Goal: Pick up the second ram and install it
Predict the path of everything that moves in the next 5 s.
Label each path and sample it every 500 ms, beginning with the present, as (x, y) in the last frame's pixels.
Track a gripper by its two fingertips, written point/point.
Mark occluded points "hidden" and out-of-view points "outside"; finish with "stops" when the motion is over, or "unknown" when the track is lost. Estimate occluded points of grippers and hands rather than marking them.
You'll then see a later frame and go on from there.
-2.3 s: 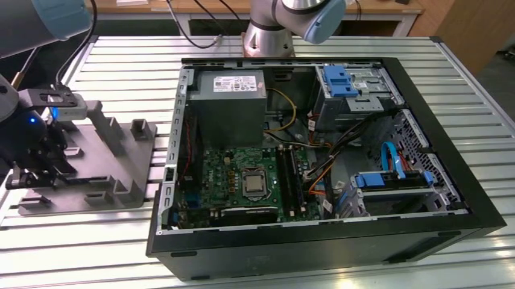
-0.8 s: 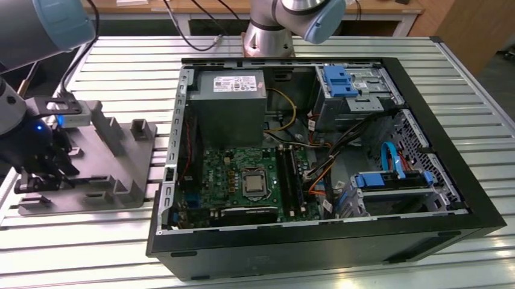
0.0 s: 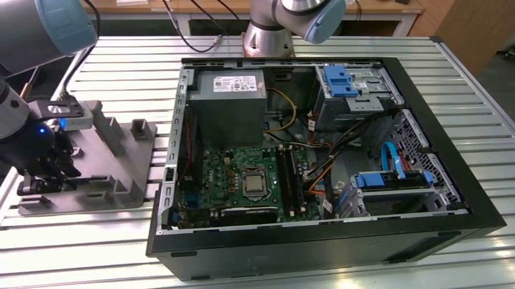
gripper: (77, 184)/(74, 197) (77, 184)/(74, 197) (76, 189)/(75, 192) (76, 190)/(76, 191) (76, 190)/(76, 191) (76, 190)/(76, 192) (76, 190)/(76, 192) (75, 189)/(75, 190) (74, 187)/(73, 189) (72, 185)/(71, 187) (70, 184)/(70, 186)

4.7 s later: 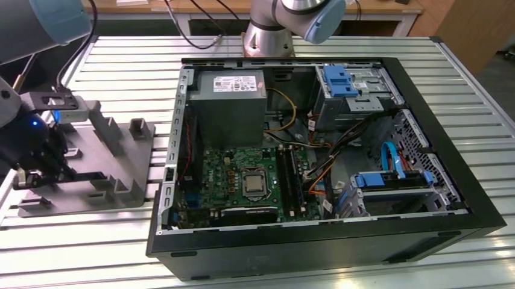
RAM stick: (65, 178) (64, 176) (62, 175) (60, 173) (59, 171) (58, 170) (56, 169) (55, 168) (53, 166) (51, 165) (50, 163)
gripper: (71, 185)/(71, 187) (69, 183)/(69, 185) (68, 182)/(67, 184) (66, 180)/(65, 182) (64, 179)/(64, 181) (63, 178)/(62, 180) (61, 176)/(61, 178) (60, 175)/(59, 177) (58, 173)/(57, 175) stops

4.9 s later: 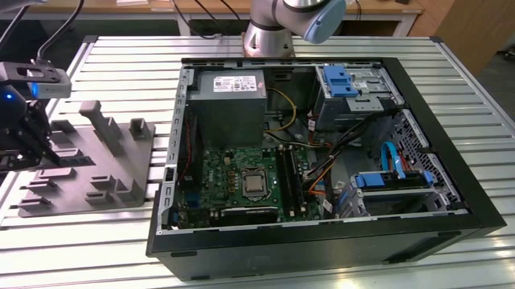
RAM stick: (50, 164) (48, 162) (47, 160) (45, 159) (43, 157) (42, 156) (41, 155) (39, 153) (38, 151) (37, 150) (35, 148)
gripper: (55, 171)/(55, 173) (54, 169)/(53, 171) (52, 168)/(51, 170) (50, 167)/(50, 169) (49, 165)/(48, 167) (48, 164)/(47, 166) (46, 163)/(45, 165) (44, 161)/(43, 163) (42, 159)/(41, 161) (40, 158)/(39, 160) (38, 156)/(38, 158)

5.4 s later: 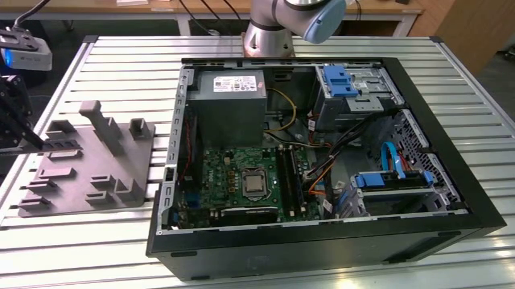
RAM stick: (34, 147) (32, 145) (30, 144) (27, 142) (25, 140) (23, 138) (20, 135) (18, 133) (15, 131) (13, 128) (10, 126)
gripper: (37, 155)/(36, 157) (35, 153)/(34, 155) (34, 152)/(33, 154) (32, 150)/(31, 153) (30, 149)/(29, 151) (27, 146)/(27, 148) (25, 144)/(24, 146) (23, 142)/(22, 144) (20, 140)/(19, 142) (17, 138)/(17, 140) (14, 135)/(13, 137)

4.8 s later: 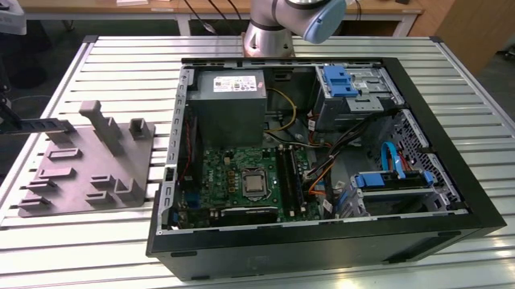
RAM stick: (11, 127) (9, 125) (6, 122) (4, 120) (3, 118) (2, 115) (1, 113) (0, 110) (0, 108) (0, 105) (0, 102)
gripper: (15, 136)/(14, 138) (13, 133)/(12, 136) (10, 131)/(9, 133) (8, 129)/(7, 131) (6, 127)/(5, 129) (3, 125)/(2, 127) (0, 122)/outside outside outside outside outside

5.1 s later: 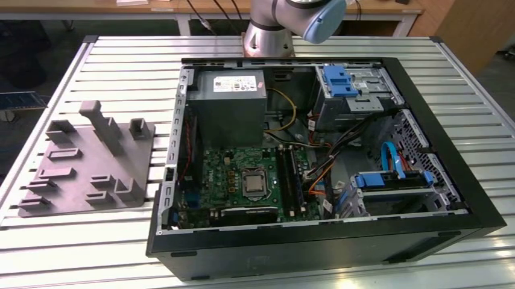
RAM stick: (0, 102) (0, 98) (0, 93) (0, 89) (0, 87) (0, 86) (0, 86) (2, 86) (13, 86) (25, 86) (35, 86)
gripper: outside outside outside outside outside outside outside outside (15, 95)/(13, 97) (28, 94)/(27, 96) (39, 94)/(38, 96)

